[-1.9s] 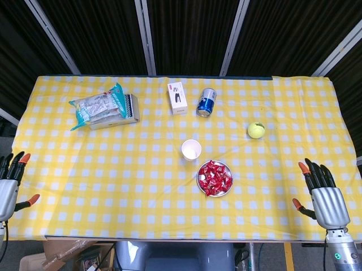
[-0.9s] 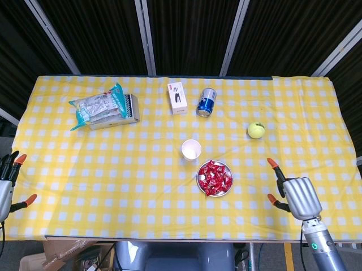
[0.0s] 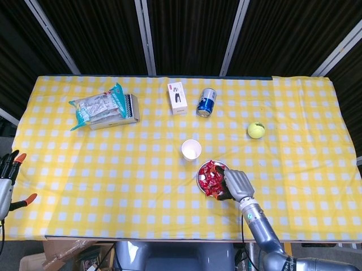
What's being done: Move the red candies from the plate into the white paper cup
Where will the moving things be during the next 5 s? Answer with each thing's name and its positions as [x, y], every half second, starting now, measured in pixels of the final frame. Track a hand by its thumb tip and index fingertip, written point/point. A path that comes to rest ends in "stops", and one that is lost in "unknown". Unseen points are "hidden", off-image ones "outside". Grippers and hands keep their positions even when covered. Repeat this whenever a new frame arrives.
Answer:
red wrapped candy: [214, 169] [214, 169] [214, 169] [214, 170] [215, 174] [217, 179] [218, 177] [221, 170] [214, 155] [198, 145] [191, 145]
right robot hand: [213, 194]/[212, 169] [206, 191]/[205, 170] [208, 193]/[210, 158] [212, 192]/[210, 165] [213, 191]/[212, 172] [213, 188]/[216, 180] [212, 179]/[216, 179] [213, 169]/[218, 172] [205, 154]/[211, 157] [189, 144]/[196, 147] [182, 144]/[188, 147]

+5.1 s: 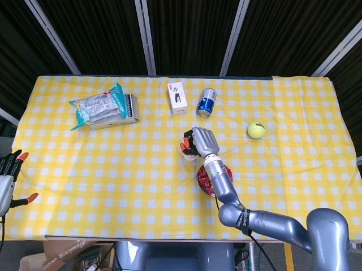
red wrapped candy: [191, 145] [191, 145] [192, 146] [191, 152] stops
right robot hand: [181, 144]/[187, 147] [181, 143]/[187, 147] [183, 144]/[188, 144] [183, 150]/[184, 130] [183, 151]/[183, 130] [215, 164]/[212, 135] [235, 191]/[230, 163] [221, 196]/[220, 169] [215, 196]/[212, 168] [213, 195]/[210, 168] [211, 193]/[209, 169]

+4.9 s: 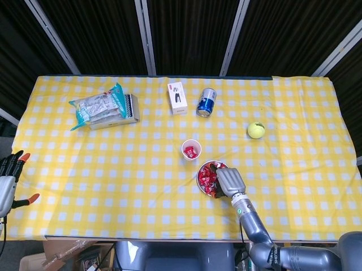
red wrapped candy: [202, 174] [200, 174] [194, 174] stops
red wrapped candy: [208, 189] [206, 188] [207, 182] [212, 172] [210, 161] [201, 150] [197, 149] [196, 150] [194, 149] stops
right robot hand: [212, 193]/[209, 168] [209, 191]/[208, 176] [207, 184]/[210, 180] [211, 176]/[214, 170] [209, 164]/[212, 159] [201, 153]/[204, 147] [197, 152]/[200, 147] [196, 153]/[199, 148] [195, 153]/[196, 141] [193, 154]/[192, 136] [208, 169]/[206, 148]

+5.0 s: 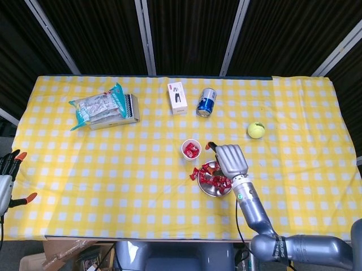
red wrapped candy: [213, 181] [213, 181] [213, 181] [213, 181] [215, 182] [215, 181] [209, 161] [198, 150] [194, 149] stops
right robot hand: [208, 169]/[206, 148] [221, 189]/[220, 169] [221, 192]/[220, 170] [220, 192]/[220, 171] [218, 190]/[220, 178] [216, 185]/[218, 177] [208, 165]/[211, 157] [198, 154]/[200, 147] [194, 153]/[194, 142] [195, 158]/[194, 146] [211, 179]/[209, 159]

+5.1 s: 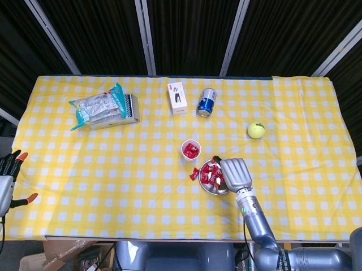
red wrapped candy: [205, 178] [205, 178] [205, 177] [206, 176] [210, 171] [208, 154] [201, 148] [195, 149] [192, 151] stops
right robot hand: [215, 184]/[213, 162] [217, 189]/[214, 169] [214, 186]/[214, 169] [215, 181]/[217, 174] [213, 175]/[215, 169] [210, 158]/[213, 152] [203, 153]/[204, 146] [202, 154]/[202, 145] [210, 165]/[210, 152] [226, 188]/[226, 169] [223, 188]/[223, 171]

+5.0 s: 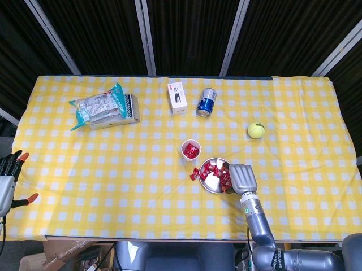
red wrapped candy: [227, 182] [230, 181] [228, 179] [225, 176] [220, 167] [204, 156] [193, 153] [190, 148] stops
right robot hand: [223, 188]/[223, 171] [226, 186]/[227, 173] [223, 183]/[225, 177] [221, 179]/[222, 175] [215, 169]/[216, 165] [199, 159]/[200, 155] [189, 156]/[189, 152] [188, 155]/[186, 141] [200, 179]/[193, 163] [205, 191]/[198, 172] [205, 191]/[199, 171]

